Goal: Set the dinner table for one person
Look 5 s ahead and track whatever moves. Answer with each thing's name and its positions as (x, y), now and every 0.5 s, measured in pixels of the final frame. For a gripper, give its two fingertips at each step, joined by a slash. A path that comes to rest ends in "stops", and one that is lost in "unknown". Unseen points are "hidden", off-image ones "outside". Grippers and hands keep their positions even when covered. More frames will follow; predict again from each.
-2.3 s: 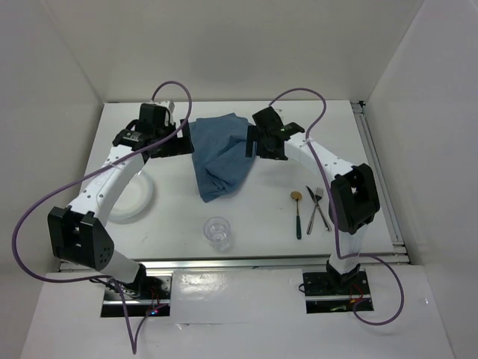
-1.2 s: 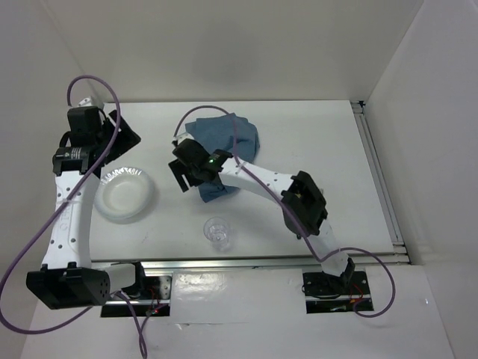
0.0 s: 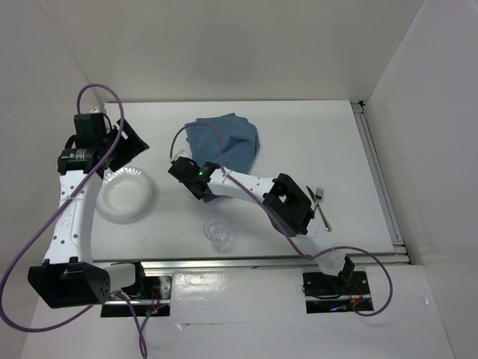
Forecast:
blue cloth placemat: (222, 153) (220, 155) (221, 154) (221, 153) (221, 153) (221, 153) (222, 152) (228, 135) (238, 126) (239, 154) (240, 168)
robot's left gripper: (129, 159)/(147, 146) (141, 168)/(157, 155) (171, 192)/(185, 181) (195, 214)/(208, 198) (197, 218)/(205, 198) (200, 210)/(203, 188) (204, 202)/(206, 186) (195, 151)/(195, 151) (183, 112)/(183, 112) (180, 164)/(184, 160) (165, 172)/(180, 160)
robot's right gripper: (202, 191)/(206, 188) (200, 181)/(200, 181) (216, 149)/(216, 149) (222, 150)/(222, 150) (222, 150)/(222, 150) (222, 150)/(222, 150) (221, 151)/(221, 151) (234, 121)/(234, 121) (290, 126)/(290, 126) (291, 163)/(291, 163) (292, 184)/(304, 191)

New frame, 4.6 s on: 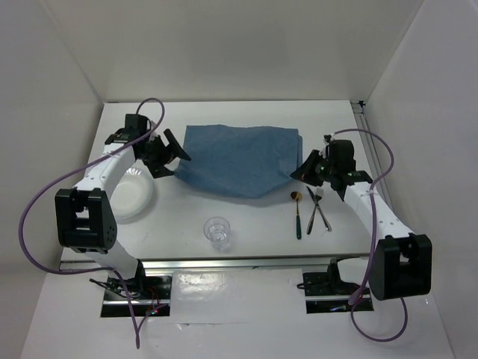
blue cloth placemat: (239, 159) (240, 168) (240, 168) (240, 166) (239, 149) (224, 111) (238, 131) (228, 125) (229, 134) (232, 142) (232, 144)
robot's left gripper: (173, 173)/(189, 159) (160, 175)/(176, 164) (165, 210)/(182, 197) (177, 199)/(178, 198) (182, 134)/(182, 134) (160, 78)/(160, 78) (160, 95)/(160, 95) (165, 71)/(165, 71) (168, 88)/(168, 88) (155, 153)/(167, 141) (166, 152)/(179, 144)
robot's right gripper: (292, 175)/(293, 175) (294, 185)/(306, 192) (291, 199)/(306, 211) (296, 202)/(300, 206) (294, 152)/(294, 152) (300, 98)/(300, 98) (317, 94)/(317, 94) (301, 86)/(301, 86) (302, 109)/(302, 109) (294, 150)/(306, 158) (290, 139)/(293, 140)

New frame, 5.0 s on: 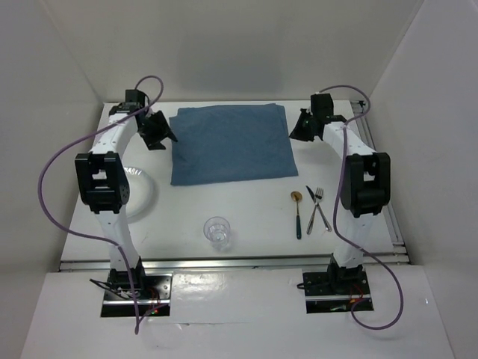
blue cloth placemat: (232, 144) (232, 144) (232, 151) (231, 160) (232, 165) stops
white plate: (125, 193) (125, 193) (125, 193) (125, 193) (125, 193) (125, 193) (125, 193) (125, 193) (125, 192) (131, 180) (143, 154)
gold spoon with green handle: (297, 214) (297, 214) (297, 214) (299, 219) (300, 224) stops
robot's left gripper: (164, 148)/(176, 140) (173, 176)/(186, 169) (175, 177)/(184, 173) (171, 195)/(180, 191) (168, 190)/(183, 183) (124, 174)/(140, 159) (115, 218)/(126, 196) (122, 228)/(129, 205) (126, 218)/(130, 201) (122, 199)/(123, 194) (123, 174)/(125, 170)
robot's right gripper: (291, 136)/(292, 136) (287, 162)/(298, 166) (292, 177)/(292, 177) (292, 190)/(292, 190) (292, 192)/(295, 193) (278, 163)/(296, 168) (276, 166)/(294, 172) stops

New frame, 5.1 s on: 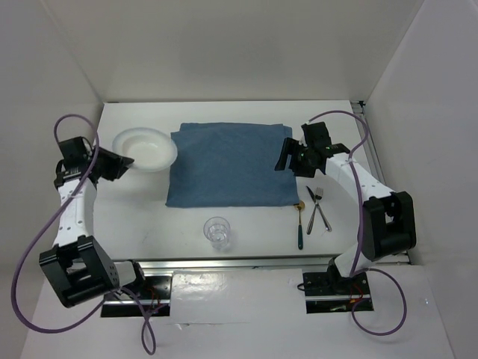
white plate: (145, 150) (226, 142) (238, 152) (235, 159) (233, 162) stops
clear drinking glass: (217, 232) (217, 232) (217, 232) (217, 232) (217, 232) (217, 232) (214, 218) (256, 138) (273, 119) (277, 131) (278, 134)
robot's left gripper: (131, 163)/(132, 159) (203, 141)/(206, 139) (218, 152)/(220, 150) (211, 165)/(223, 156) (194, 153)/(213, 146) (143, 135)/(162, 123) (144, 142)/(162, 130) (158, 151)/(176, 141) (162, 156)/(180, 147) (166, 159)/(184, 150) (166, 160)/(185, 152)
robot's right gripper: (276, 168)/(294, 174) (281, 163)/(300, 169) (298, 162)/(317, 169) (298, 163)/(317, 170) (249, 185)/(269, 184) (220, 224)/(239, 216) (224, 220)/(224, 220) (273, 127)/(273, 127) (283, 121)/(284, 122) (286, 134)/(287, 134) (276, 123)/(296, 127)

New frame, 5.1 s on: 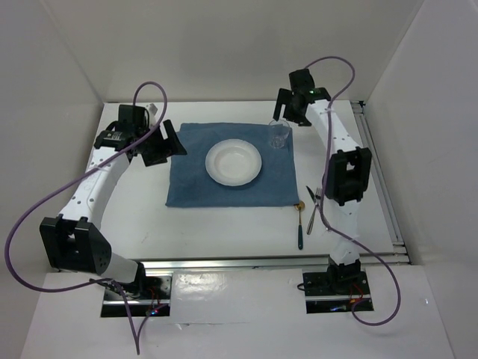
gold spoon with green handle: (300, 224) (300, 224) (299, 224) (298, 225) (288, 193) (276, 174) (270, 169) stops
robot's left gripper: (166, 160)/(185, 152) (167, 156)/(186, 149) (172, 157)/(191, 151) (172, 155)/(192, 149) (172, 151)/(192, 144) (171, 153)/(191, 147) (171, 153)/(191, 147) (171, 153)/(191, 147) (175, 154)/(195, 148) stops
robot's right gripper: (278, 120)/(299, 125) (289, 202)/(305, 209) (289, 226)/(303, 234) (294, 236)/(297, 238) (287, 203)/(291, 205) (272, 180)/(275, 180) (270, 178)/(275, 178) (295, 163)/(307, 167) (312, 214)/(321, 222) (310, 212)/(318, 220) (305, 208)/(313, 213)

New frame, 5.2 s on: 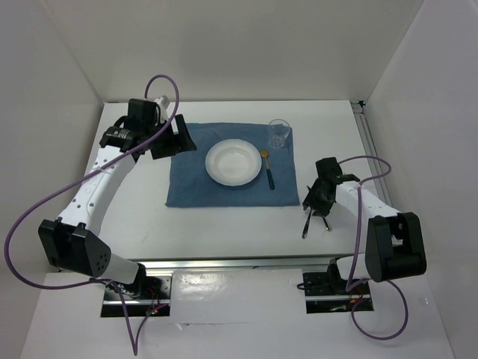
silver fork: (309, 215) (307, 212) (281, 168) (203, 158) (191, 165) (190, 169) stops
silver knife: (319, 209) (319, 209) (319, 209) hidden (319, 209) (319, 209) (319, 209) (319, 209) (312, 210) (302, 211) (300, 209)
robot's left gripper: (175, 153)/(196, 148) (175, 151)/(195, 145) (165, 117)/(187, 111) (152, 126)/(175, 118) (150, 135)/(172, 125) (152, 138)/(174, 128) (151, 135)/(173, 126) (157, 136)/(178, 127) (157, 136)/(178, 127) (152, 134)/(175, 126) (152, 134)/(174, 126)
robot's right gripper: (305, 209)/(314, 214) (307, 213)/(307, 213) (285, 164)/(285, 164) (197, 154)/(197, 154) (192, 164)/(192, 164) (187, 163)/(195, 164) (271, 162)/(288, 166) (312, 192)/(330, 204) (304, 200)/(321, 212) (293, 213)/(311, 220) (301, 217)/(304, 218)

